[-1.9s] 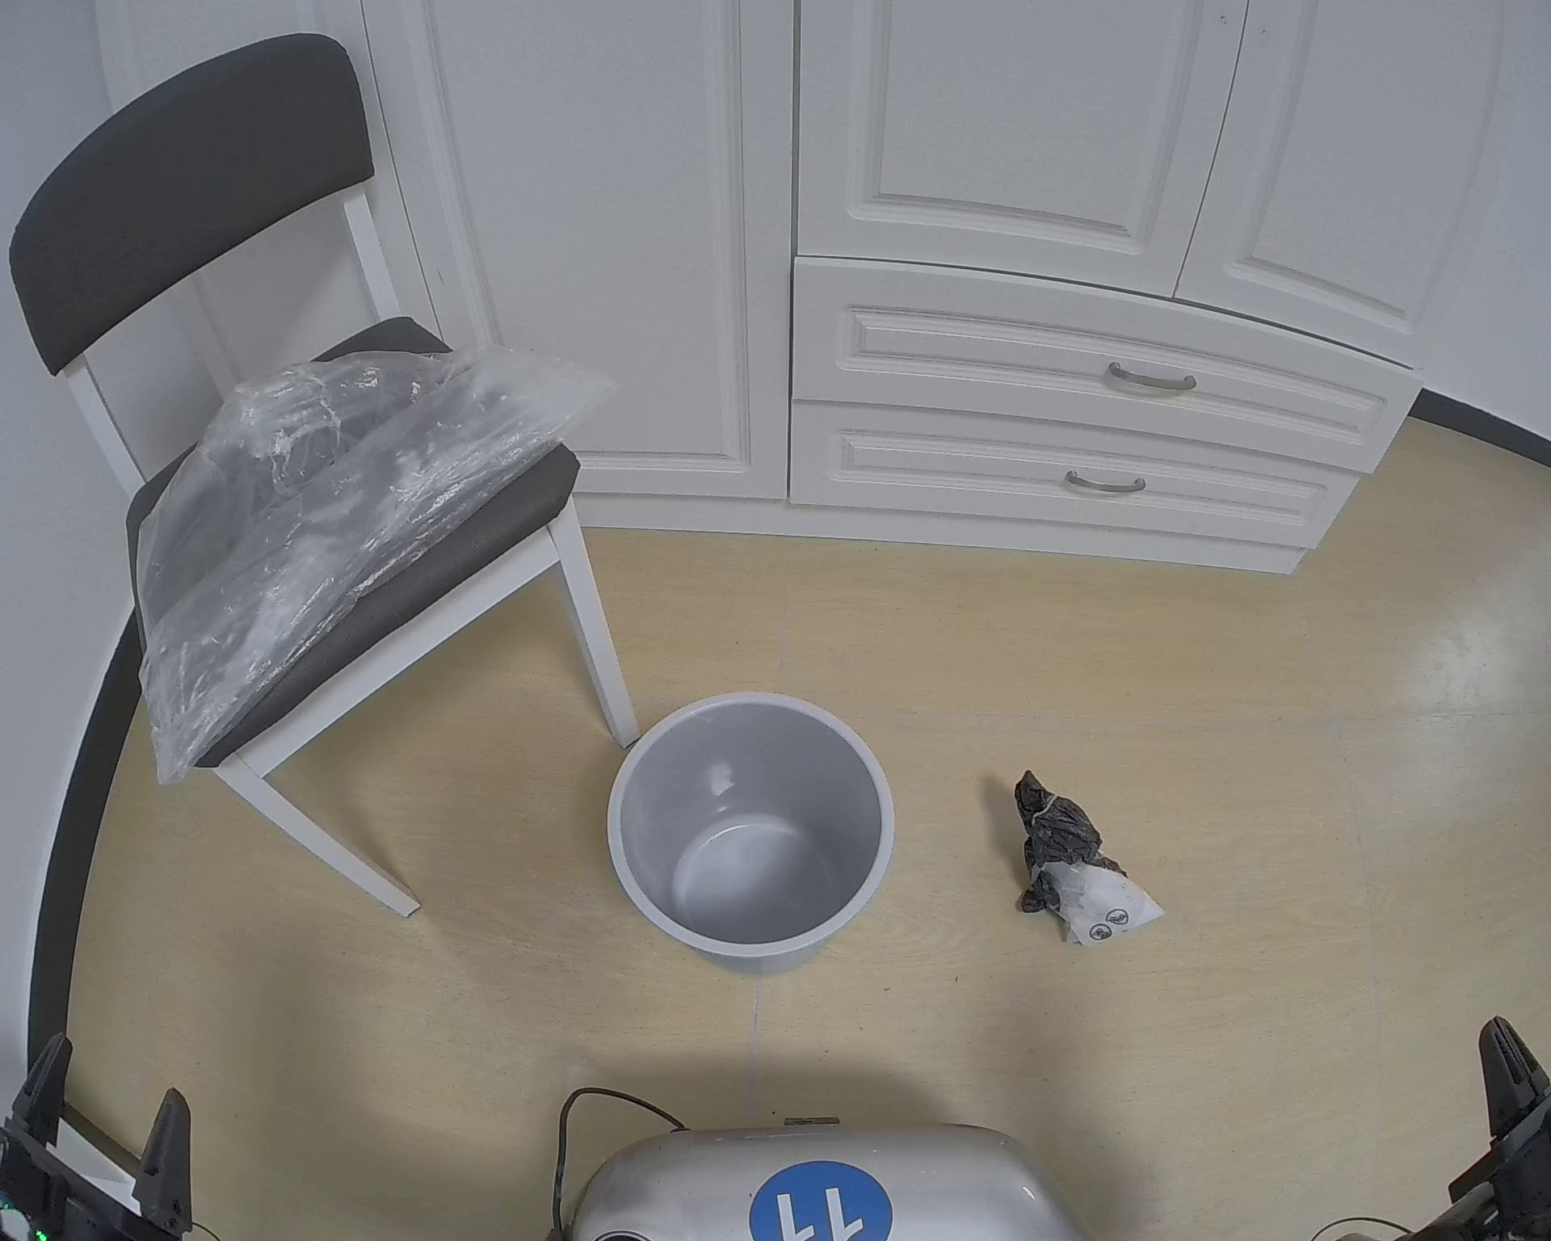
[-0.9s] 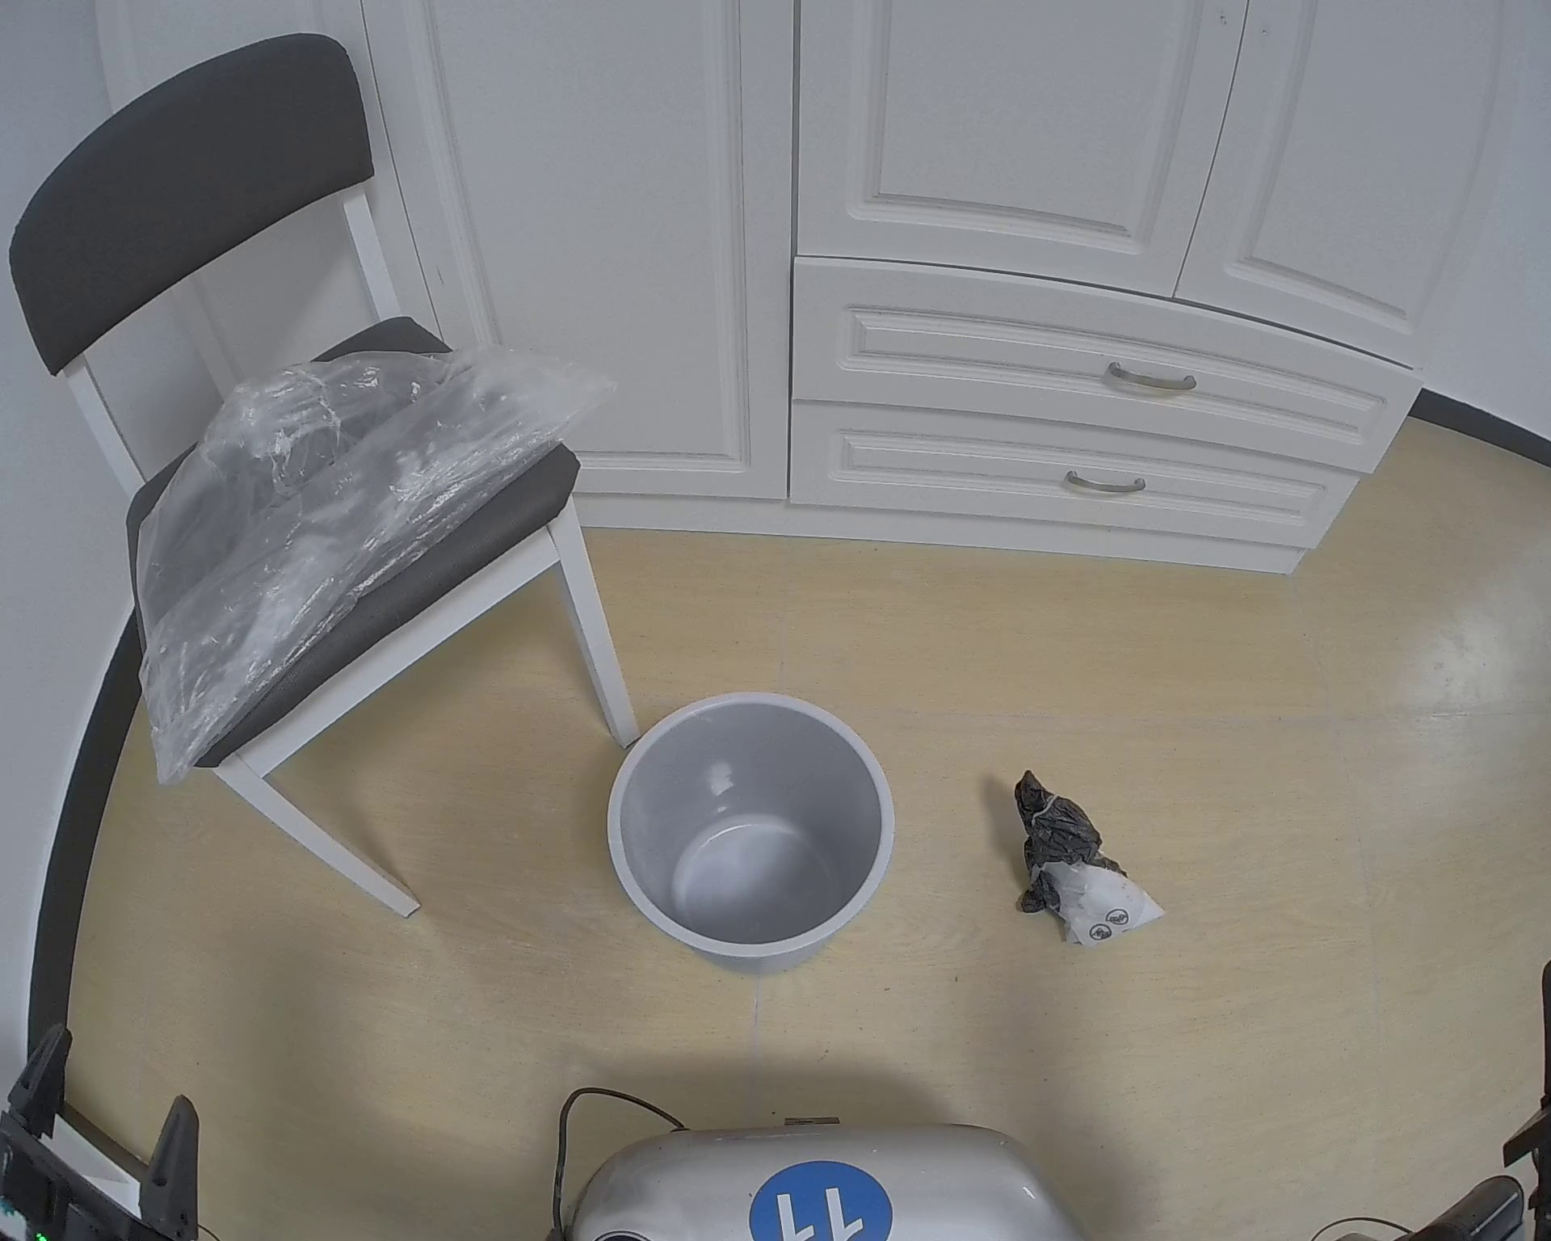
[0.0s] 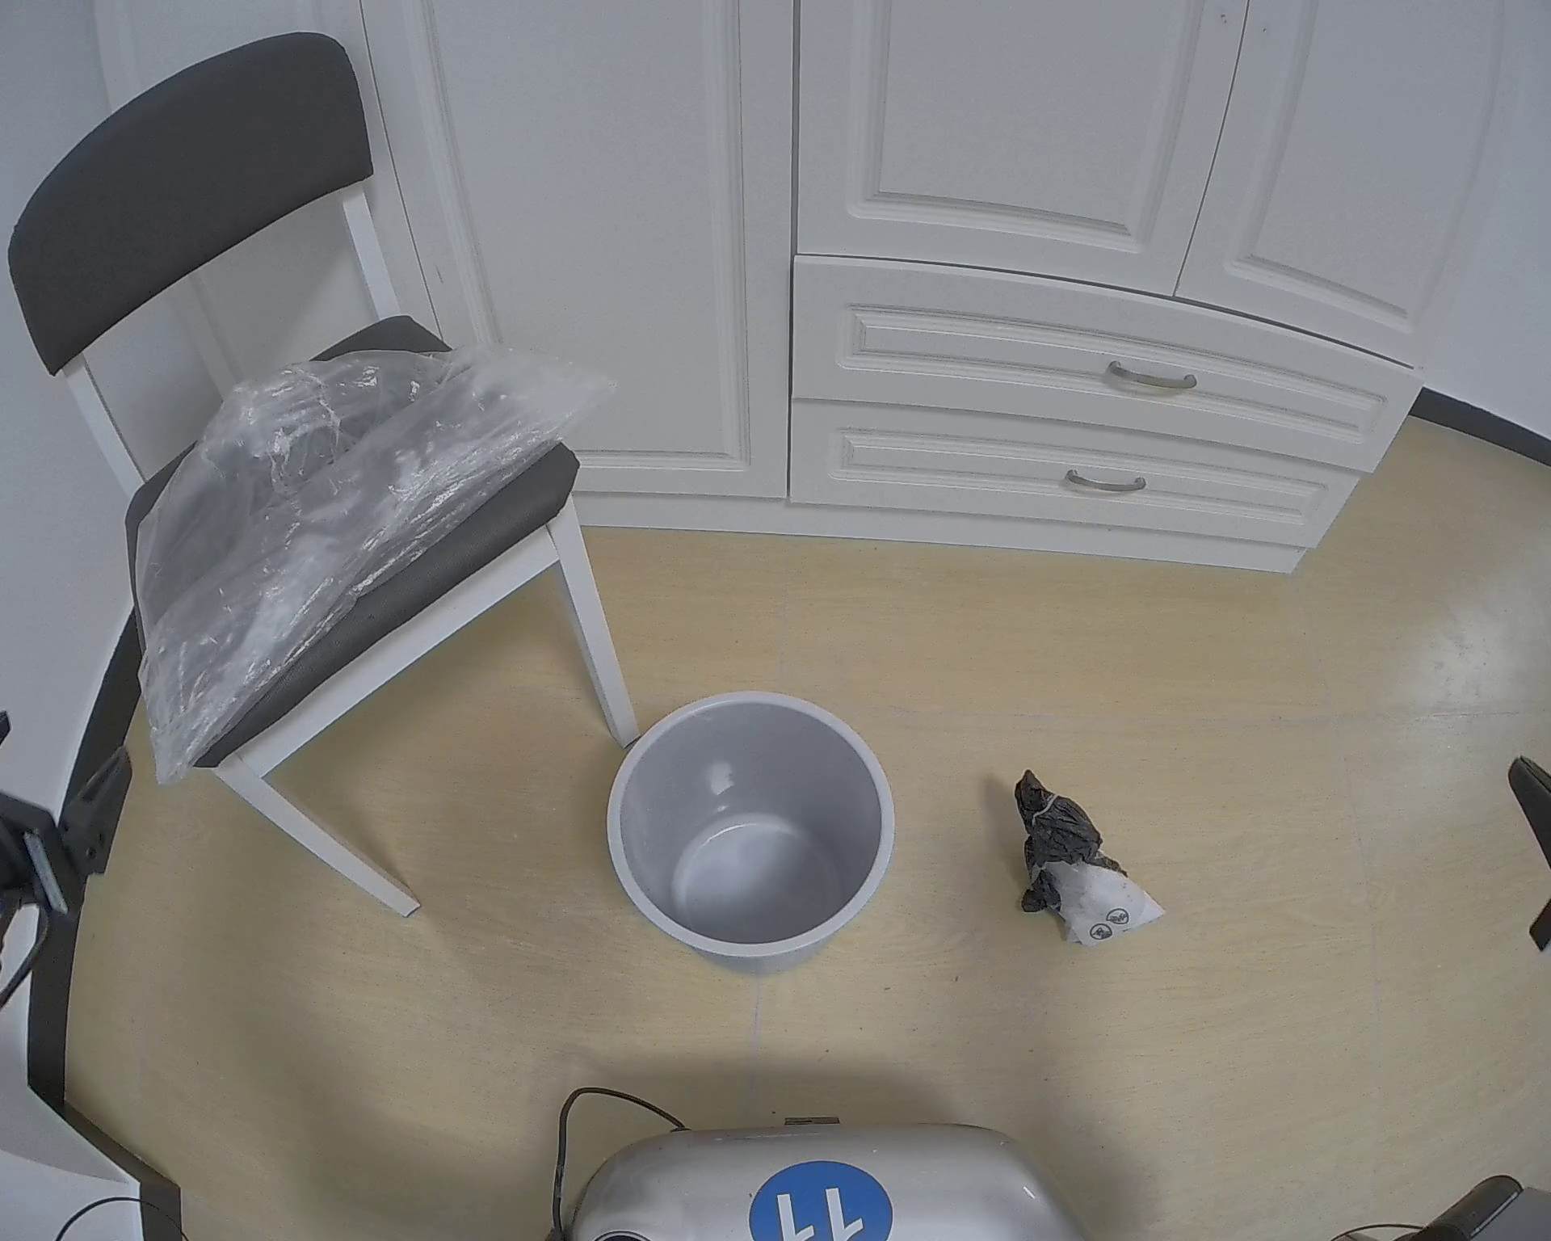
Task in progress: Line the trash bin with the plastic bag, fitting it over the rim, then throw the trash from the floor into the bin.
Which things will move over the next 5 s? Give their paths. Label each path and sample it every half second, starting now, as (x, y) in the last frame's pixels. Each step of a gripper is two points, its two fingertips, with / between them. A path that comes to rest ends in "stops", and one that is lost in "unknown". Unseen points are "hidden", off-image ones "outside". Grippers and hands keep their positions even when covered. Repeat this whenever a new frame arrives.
clear plastic bag: (334, 507) (333, 504) (332, 499) (331, 491) (330, 487) stops
robot's left gripper: (4, 722)/(119, 754) (82, 717)/(184, 747) (110, 689)/(209, 711) (46, 635)/(134, 624) (54, 652)/(129, 642) (56, 703)/(131, 700) (86, 729)/(160, 729) (74, 712)/(146, 699) (69, 661)/(130, 621) (66, 667)/(123, 626) (41, 684)/(92, 638)
robot's right gripper: (1515, 767)/(1519, 767) (1457, 706)/(1461, 706) (1431, 718)/(1435, 718) (1424, 720)/(1428, 720) (1415, 726)/(1418, 726) (1405, 741)/(1409, 741) (1398, 748)/(1402, 747) (1396, 749)/(1400, 749) (1396, 748)/(1400, 747) (1391, 752)/(1395, 752) (1384, 756)/(1388, 755)

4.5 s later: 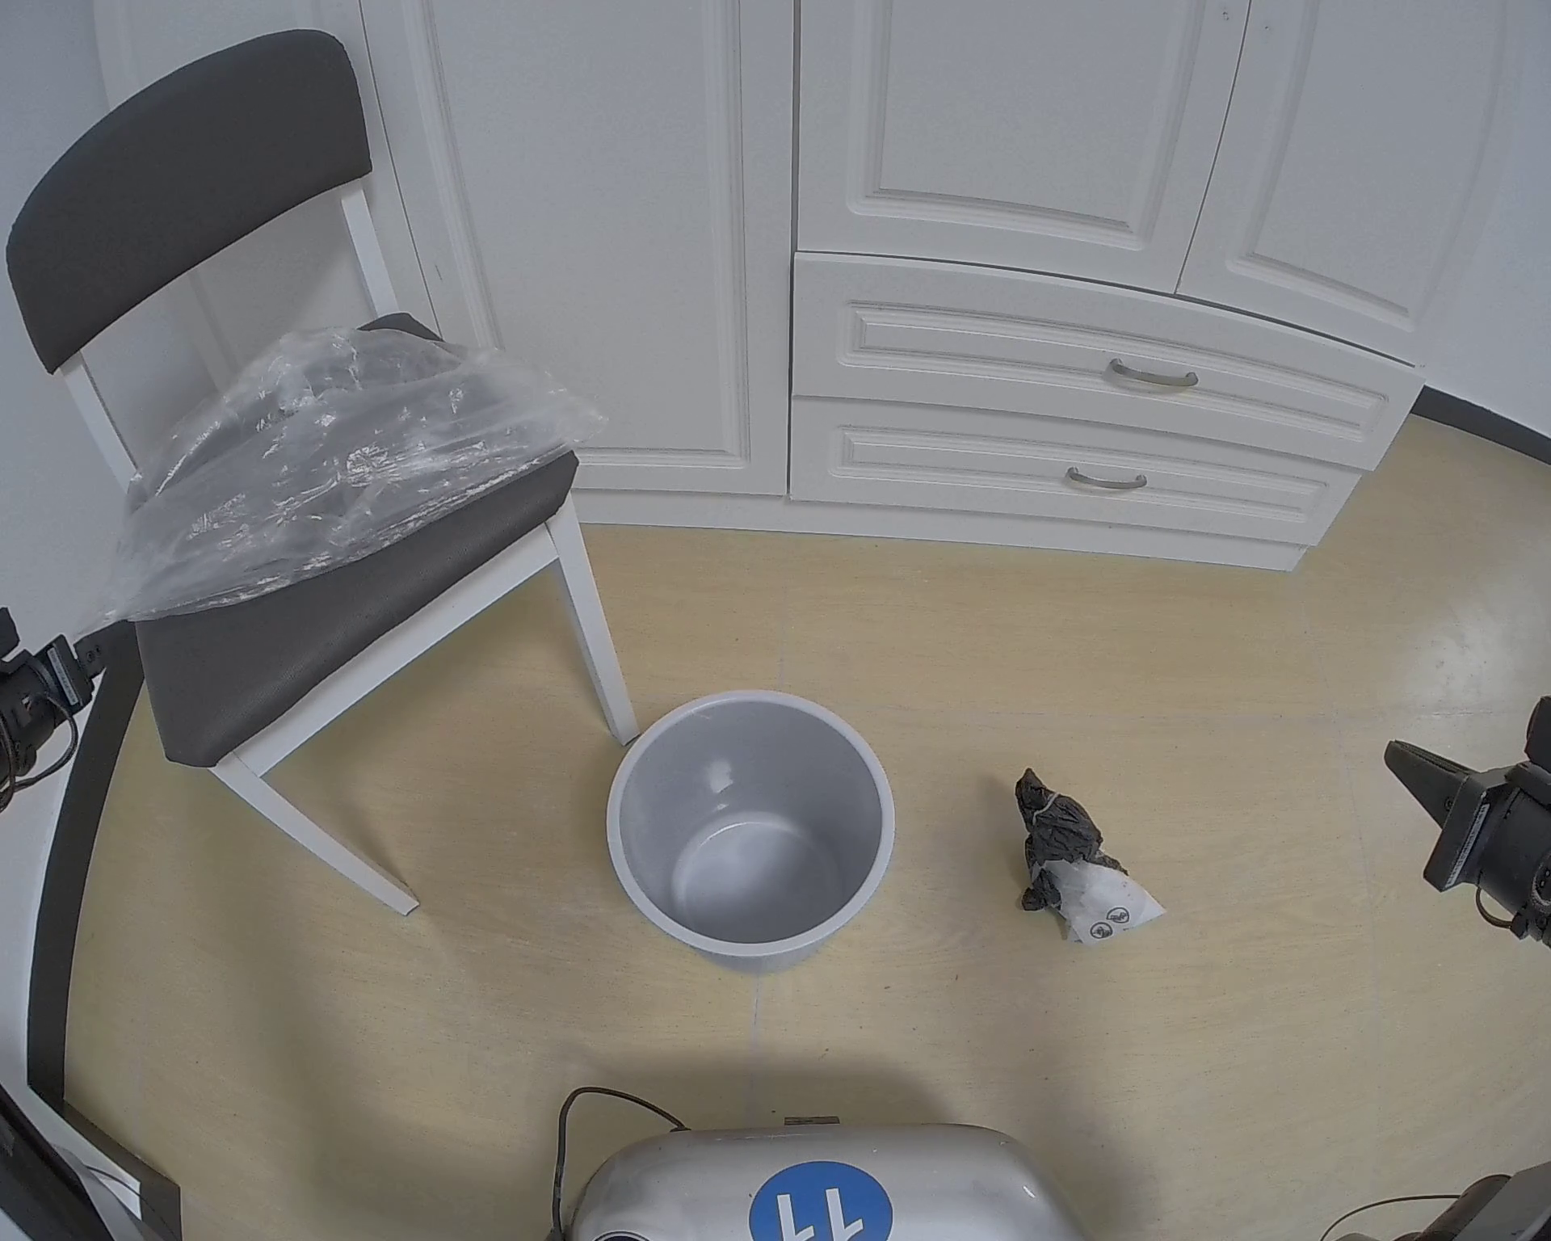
robot's left gripper: (66, 667)/(123, 626) (41, 684)/(92, 638) (102, 689)/(166, 664) (109, 626)/(178, 617) (110, 580)/(180, 583) (142, 583)/(218, 627) (115, 565)/(196, 620) (116, 538)/(195, 594) (114, 532)/(194, 586) (84, 508)/(175, 550) (104, 530)/(197, 565)
robot's right gripper: (1391, 752)/(1395, 752) (1384, 756)/(1388, 755) (1385, 755)/(1389, 755) (1383, 756)/(1387, 756) (1390, 747)/(1394, 746) (1399, 738)/(1403, 737) (1409, 726)/(1413, 726) (1411, 725)/(1414, 725) (1415, 718)/(1419, 718) (1432, 700)/(1436, 699) (1445, 685)/(1448, 685)

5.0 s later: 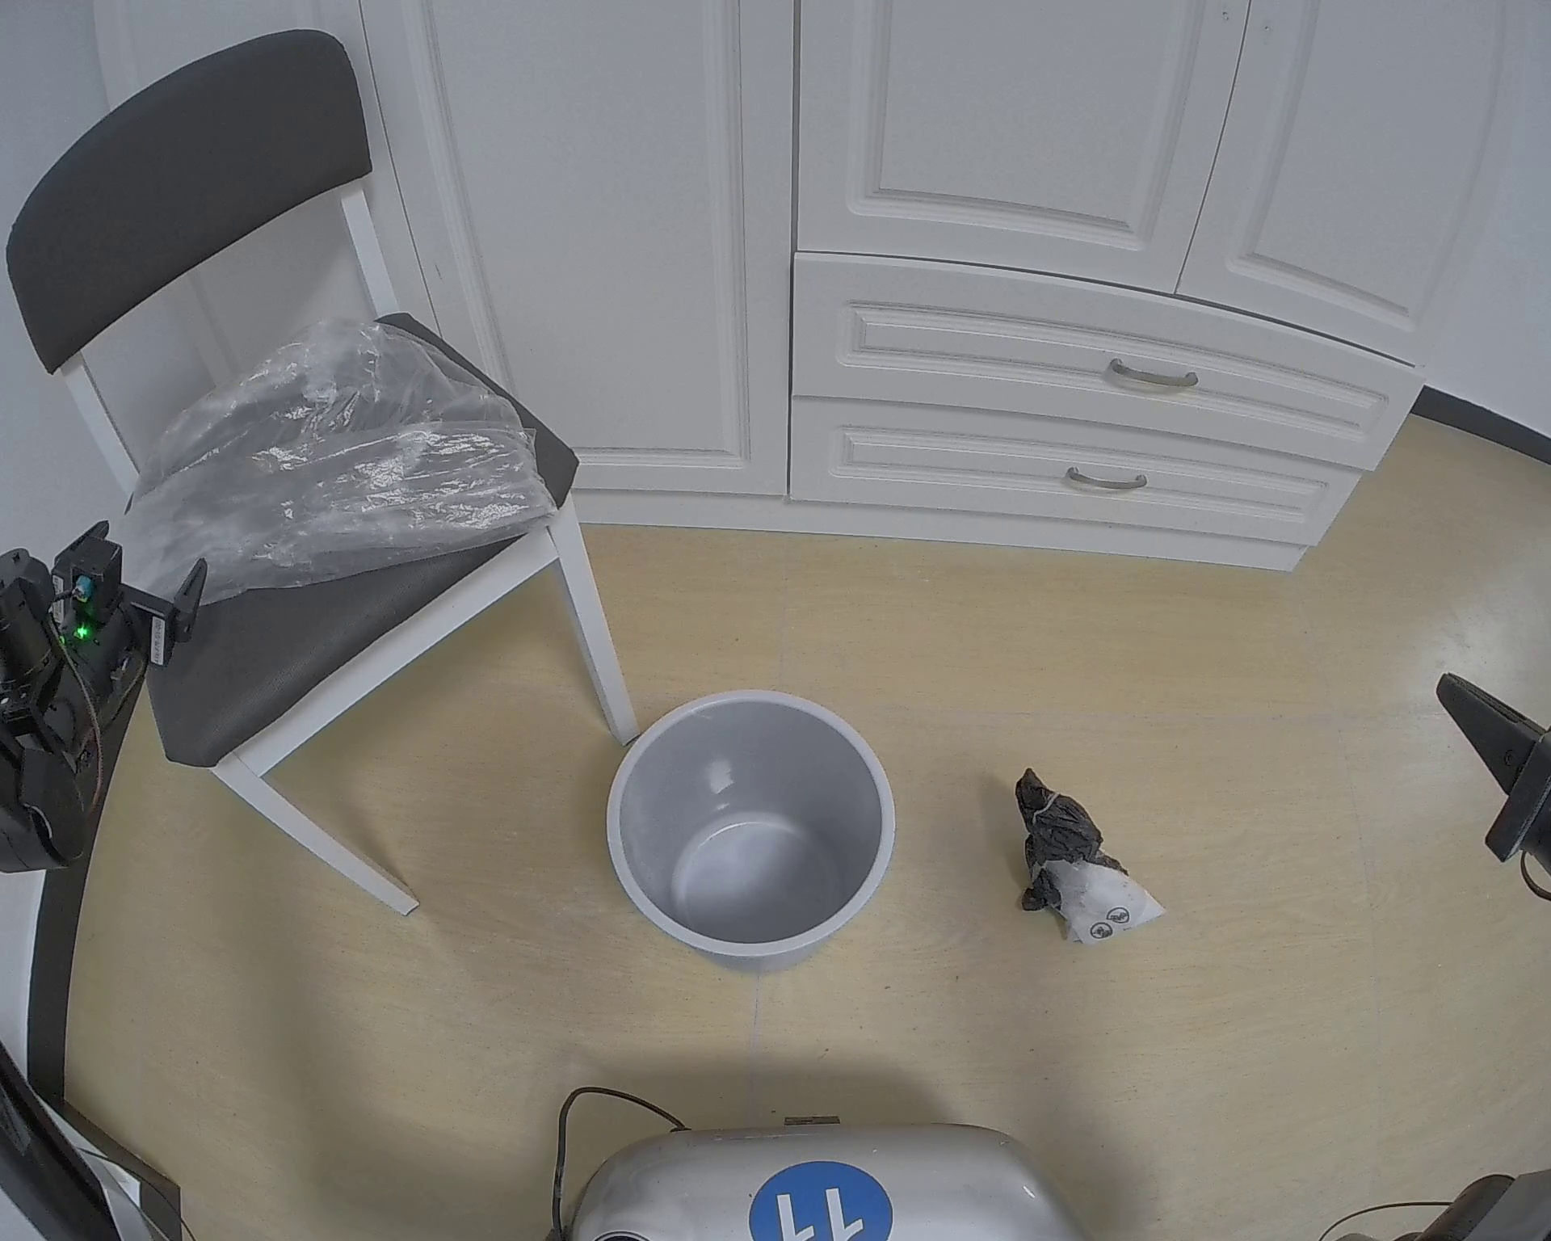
clear plastic bag: (332, 468) (336, 466) (362, 458) (425, 463) (497, 494) (589, 492) (632, 485) (648, 485) (651, 485) (650, 489) (677, 460)
robot's left gripper: (104, 530)/(197, 565) (141, 521)/(197, 542) (186, 521)/(191, 523) (329, 502)/(335, 505) (462, 334)/(470, 334) (578, 239)/(587, 238) (602, 223)/(611, 220) (624, 219)/(634, 216) (607, 207)/(618, 204) (614, 222)/(625, 219) (609, 136)/(619, 132)
robot's right gripper: (1445, 685)/(1448, 685) (1458, 672)/(1461, 672) (1460, 672)/(1463, 672) (1458, 690)/(1461, 688) (1428, 752)/(1431, 749) (1417, 774)/(1422, 770) (1383, 800)/(1453, 740) (1352, 834)/(1426, 767) (1309, 870)/(1390, 796) (1251, 834)/(1322, 781) (1032, 885)/(1125, 847)

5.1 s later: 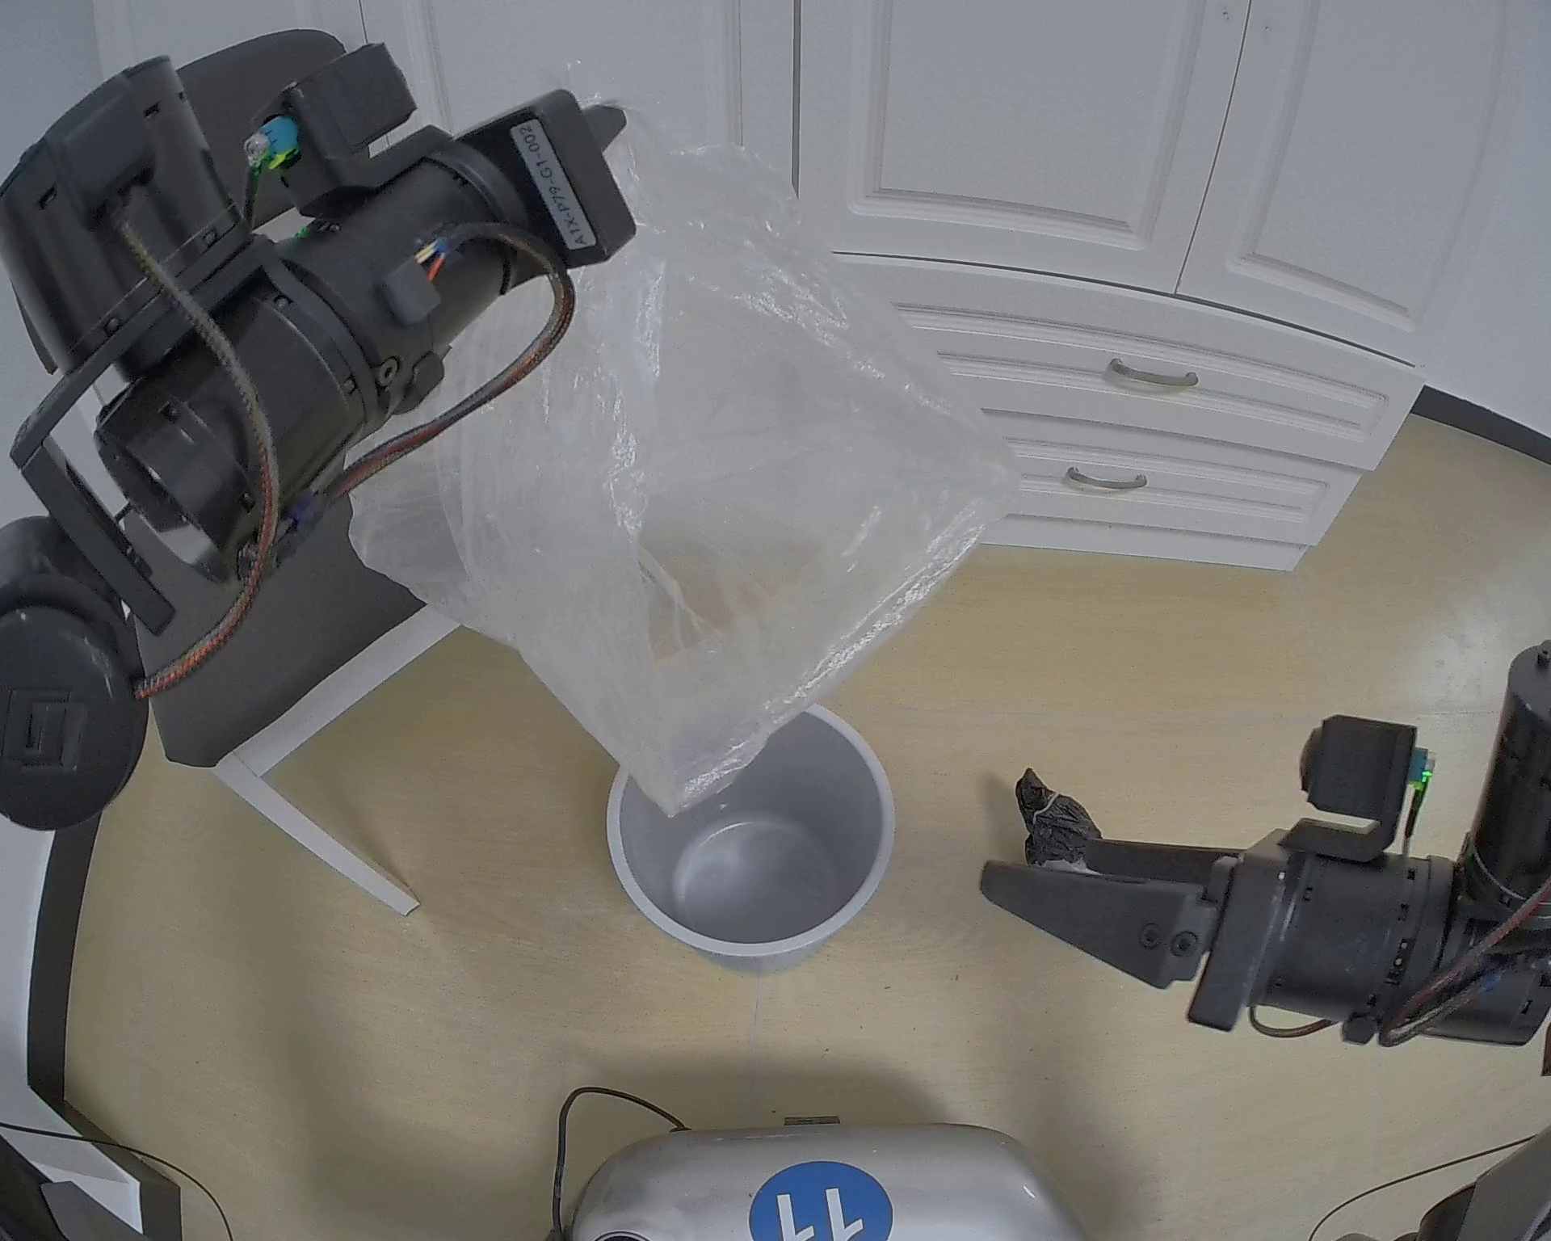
clear plastic bag: (683, 453) (756, 371) (767, 360) (746, 383) (754, 417) (796, 444) (837, 472) (833, 506) (817, 541) (801, 577) (785, 601)
robot's left gripper: (602, 112)/(613, 108) outside outside outside outside outside (613, 3)/outside (493, 380)/(501, 378) (466, 536)/(474, 535) (438, 583)/(445, 582) (450, 597)/(457, 595)
robot's right gripper: (992, 878)/(1090, 853) (912, 801)/(1017, 821) (862, 679)/(956, 745) (836, 641)/(914, 720) (805, 666)/(886, 737) (815, 674)/(882, 731) (890, 772)/(895, 773) (1008, 741)/(1013, 742) (1086, 638)/(1091, 640) (1076, 584)/(1081, 587) (956, 706)/(961, 708)

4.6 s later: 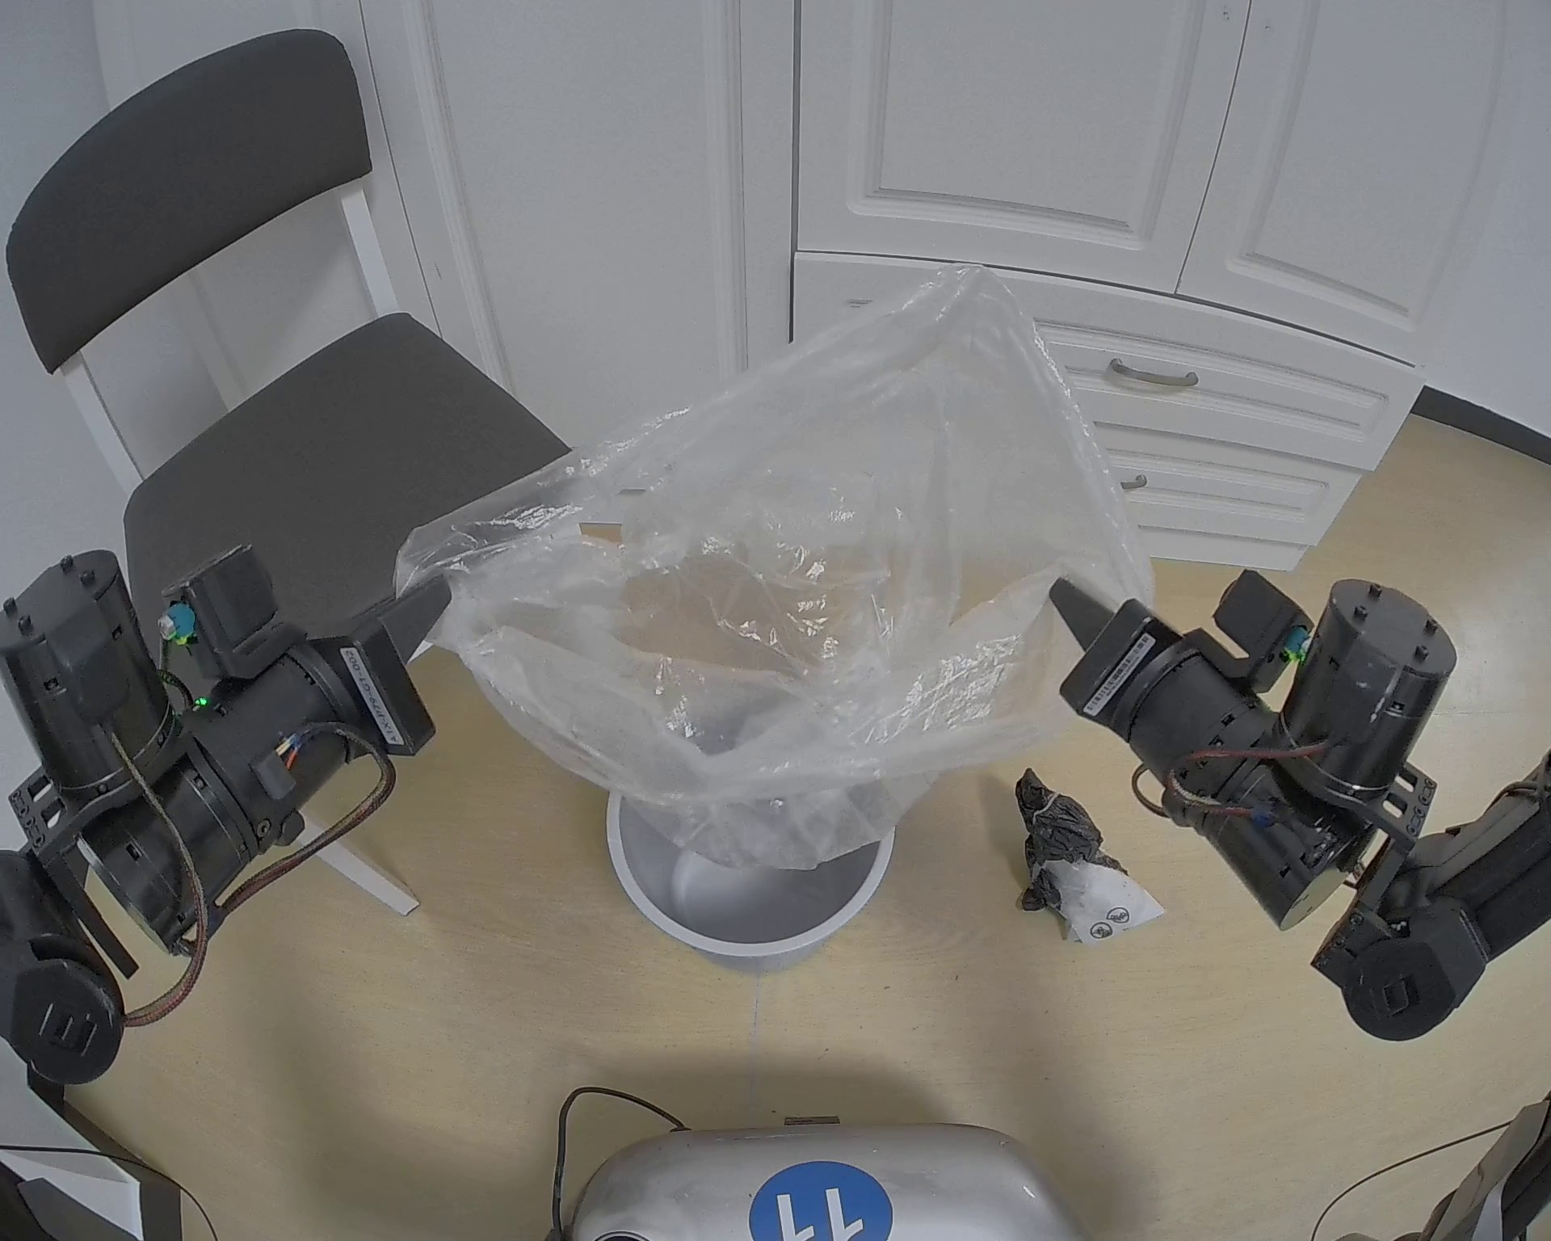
clear plastic bag: (797, 584) (782, 606) (766, 627) (753, 650) (751, 679) (764, 692) (771, 717) (727, 727) (732, 730) (737, 732) (797, 717)
robot's left gripper: (435, 587)/(443, 586) (449, 590)/(456, 589) (382, 580)/(389, 578) (373, 584)/(380, 583) (404, 596)/(411, 595) (435, 610)/(442, 609) (447, 614)/(454, 613) (455, 603)/(462, 602) (462, 550)/(469, 549) (504, 594)/(511, 594) (614, 615)/(621, 613)
robot's right gripper: (1057, 592)/(1062, 595) (947, 730)/(953, 732) (1008, 712)/(1014, 713) (1014, 724)/(1020, 725) (1015, 718)/(1021, 719) (1020, 754)/(1026, 755) (1006, 793)/(1012, 793) (913, 793)/(919, 793) (884, 764)/(889, 764) (876, 814)/(881, 815) (921, 788)/(926, 789)

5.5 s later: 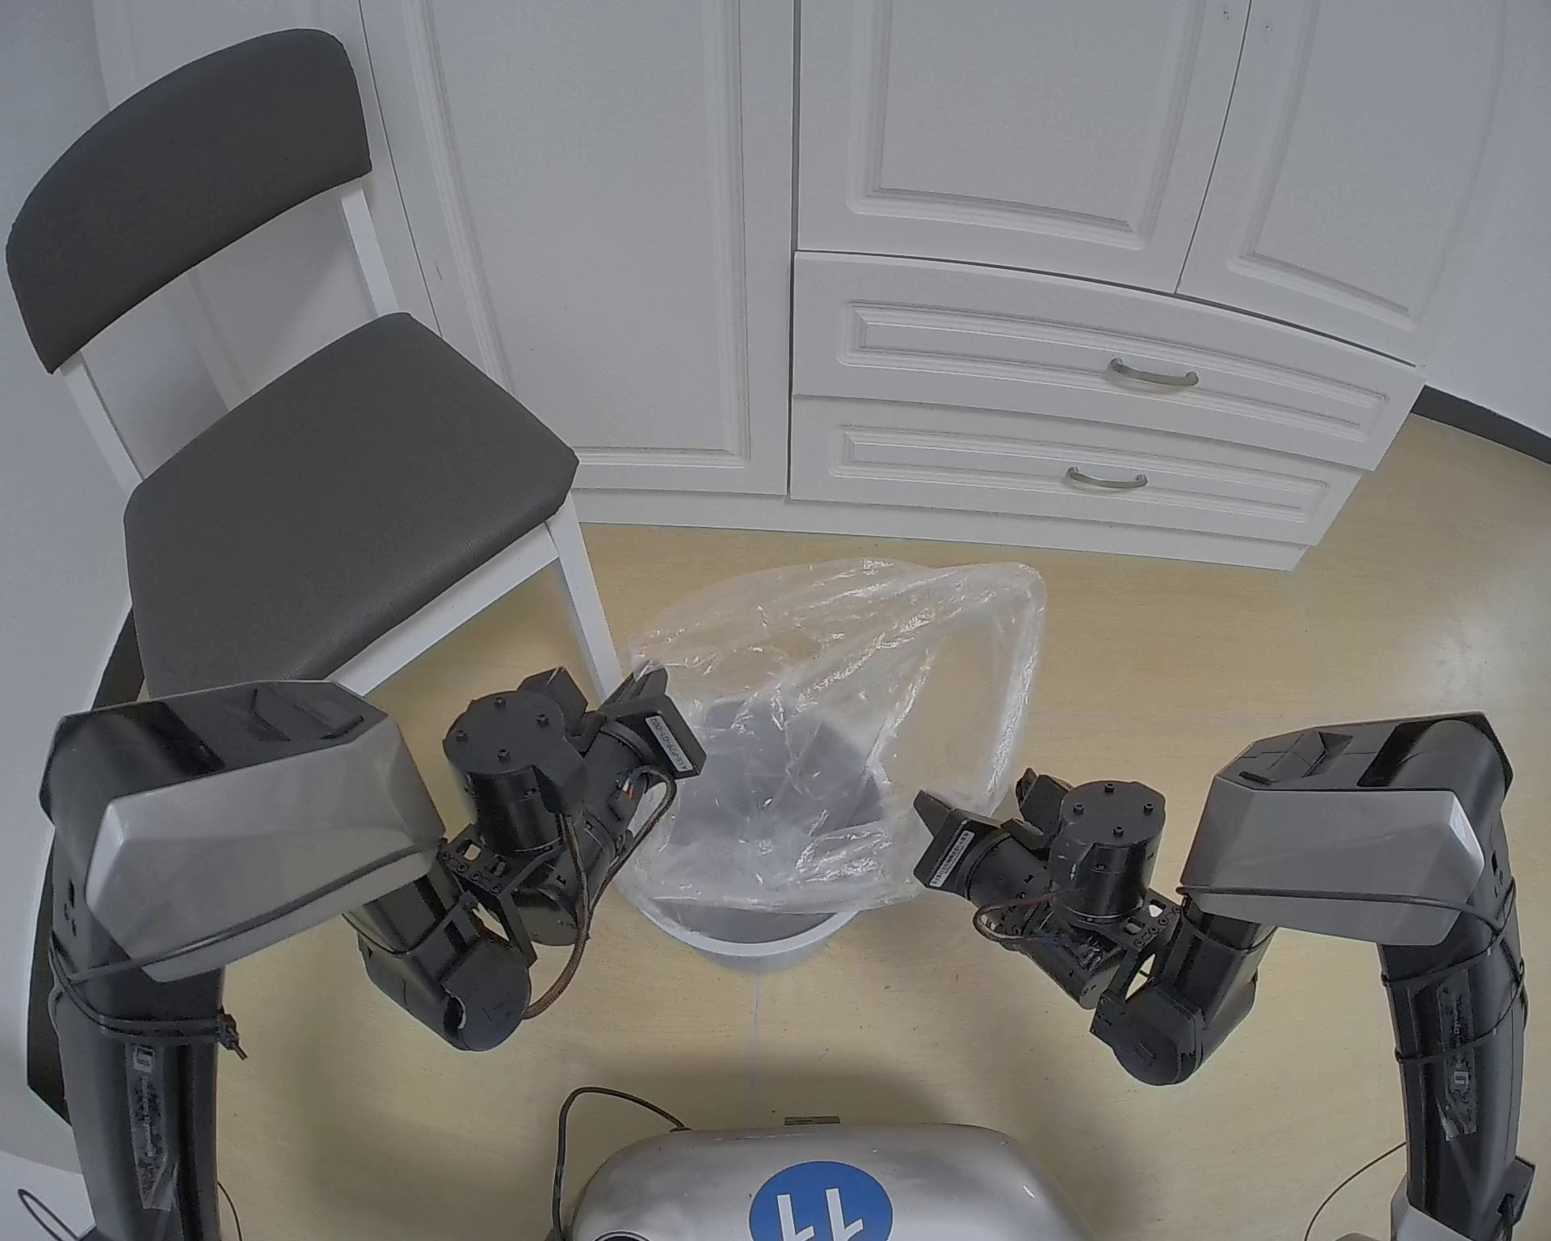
clear plastic bag: (824, 734) (808, 781) (774, 794) (738, 816) (728, 818) (733, 803) (745, 804) (753, 815) (755, 850) (755, 876) (741, 855)
robot's left gripper: (652, 672)/(659, 671) (658, 705)/(664, 703) (626, 711)/(631, 709) (571, 721)/(577, 721) (525, 763)/(531, 763) (560, 774)/(566, 775) (565, 785)/(571, 785) (496, 813)/(502, 815) (514, 862)/(520, 863) (543, 917)/(549, 919) (523, 886)/(529, 888)
robot's right gripper: (921, 800)/(926, 802) (859, 862)/(864, 863) (785, 928)/(790, 929) (762, 957)/(767, 958) (751, 959)/(756, 960) (817, 919)/(822, 922) (874, 887)/(879, 889) (964, 879)/(970, 880) (984, 929)/(989, 929) (977, 993)/(983, 992) (919, 903)/(924, 904)

